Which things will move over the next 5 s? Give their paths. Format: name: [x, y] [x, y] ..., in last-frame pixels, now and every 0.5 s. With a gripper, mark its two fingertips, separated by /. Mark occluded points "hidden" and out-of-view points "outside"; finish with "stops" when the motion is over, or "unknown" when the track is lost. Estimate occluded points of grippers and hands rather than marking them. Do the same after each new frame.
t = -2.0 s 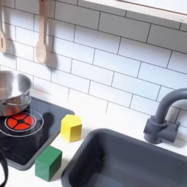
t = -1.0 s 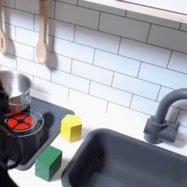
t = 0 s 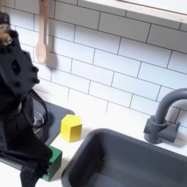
gripper: outside/[32, 183] [8, 150]/[42, 161] [16, 143]/[48, 153] [23, 141]/[52, 151] [34, 144]/[62, 154] [39, 147]/[66, 157] [39, 149]/[65, 158] [39, 146]/[64, 155] [45, 139]/[69, 146] [45, 128]/[69, 135] [50, 121]/[72, 128]

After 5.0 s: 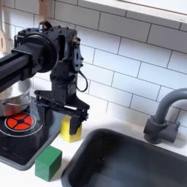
yellow pentagonal block: [71, 128] [70, 127] [71, 127] [71, 124] [75, 122] [77, 122] stops
gripper: [50, 121]/[72, 128] [53, 119]/[73, 128] [53, 124]/[73, 132] [53, 127]/[72, 135] [57, 130]/[62, 132] [56, 133]/[60, 135] [48, 122]/[63, 132] [48, 118]/[64, 129] [57, 119]/[74, 131] [61, 115]/[79, 126] [64, 113]/[81, 123]

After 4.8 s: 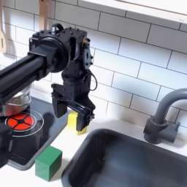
yellow pentagonal block: [77, 122] [77, 122] [77, 122] [77, 122] [76, 124] [70, 119] [60, 113] [47, 108] [32, 103] [21, 93] [14, 82]
gripper: [63, 113]/[81, 123] [65, 114]/[83, 124] [66, 115]/[83, 124] [69, 116]/[81, 123] [68, 119]/[80, 127] [63, 114]/[76, 122] [53, 107]/[68, 115] [39, 103]/[55, 109] [22, 97]/[39, 102] [12, 87]/[29, 91] [5, 77]/[23, 82]

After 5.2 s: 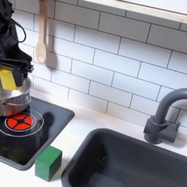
yellow pentagonal block: [11, 78] [7, 78] [4, 79] [8, 89] [6, 91] [6, 91] [6, 91] [6, 91] [6, 91] hidden hidden
gripper: [2, 75]/[20, 79] outside/[16, 77] outside/[13, 77] outside/[13, 81] outside/[19, 80] [3, 80]/[27, 84] [18, 98]/[43, 104] [26, 115]/[50, 124] [31, 131]/[54, 142] [36, 141]/[59, 154] [38, 145]/[60, 157]

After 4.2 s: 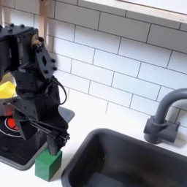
green rectangular block: [49, 163] [49, 163] [49, 163] [49, 163] [48, 164] [47, 165] [40, 161] [24, 153] [10, 150] [5, 146] [20, 138]
gripper: [34, 134]/[57, 146] [37, 142]/[59, 155] [40, 147]/[62, 160] [43, 154]/[65, 167] [43, 158]/[64, 171] [48, 162]/[60, 168] [42, 156]/[53, 162] [30, 148]/[43, 154] [14, 145]/[28, 151] [9, 141]/[23, 146] [23, 135]/[36, 139]

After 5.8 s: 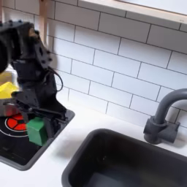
green rectangular block: [39, 130] [40, 136] [39, 138] [38, 141] stops
gripper: [40, 125]/[51, 129] [41, 131]/[52, 136] [39, 134]/[49, 139] [34, 131]/[52, 140] [27, 121]/[48, 130] [22, 104]/[43, 113] [20, 94]/[40, 102] [19, 88]/[39, 96] [19, 92]/[38, 100] [21, 97]/[34, 102] [25, 99]/[32, 102]

